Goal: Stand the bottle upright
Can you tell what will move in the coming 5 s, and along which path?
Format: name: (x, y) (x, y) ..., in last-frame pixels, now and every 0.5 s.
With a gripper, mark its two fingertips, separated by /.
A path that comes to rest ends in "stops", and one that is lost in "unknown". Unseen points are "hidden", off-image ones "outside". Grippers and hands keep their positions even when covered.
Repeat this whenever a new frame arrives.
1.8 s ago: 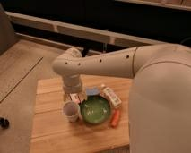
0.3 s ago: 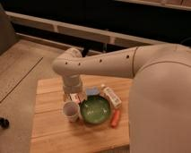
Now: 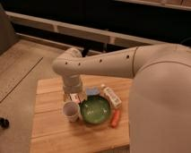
robot's right gripper: (66, 100)/(85, 98) (66, 100)/(85, 98) (76, 86)/(93, 80) (91, 78)/(106, 70) (91, 76)/(106, 70) (102, 82)/(115, 76) (103, 83)/(115, 77) (105, 83)/(115, 76) (102, 86)/(113, 80) (103, 88)/(114, 84) (99, 88)/(110, 85)

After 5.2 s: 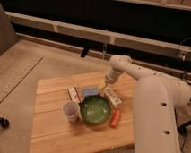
small white labeled bottle: (112, 96) (112, 96) (112, 97) (114, 96) (118, 91) (122, 81) (116, 77) (111, 77) (105, 76) (101, 74) (102, 70)
robot's right gripper: (98, 90)/(109, 86) (97, 90)/(107, 87) (100, 89)/(105, 87) (103, 87)/(104, 86) (109, 80)/(110, 80) (112, 70)/(113, 69) (104, 66)/(105, 65) (103, 66)/(104, 65) (99, 65)/(100, 64) (93, 63)/(93, 63) (96, 60)/(96, 59)

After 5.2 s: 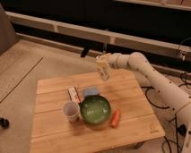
small white labeled bottle: (103, 69) (102, 70) (101, 73) (101, 75) (106, 77) (108, 79) (106, 81) (105, 81) (104, 81) (103, 80) (103, 82)
robot's right gripper: (98, 59)/(98, 59) (98, 60)/(99, 59) (96, 62)/(96, 61) (100, 64)/(100, 64) (107, 65)/(108, 65) (105, 69)/(105, 69) (105, 69)/(105, 69) (102, 71)/(102, 70) (101, 70)/(101, 69) (98, 72)/(102, 66) (97, 75)/(105, 64)

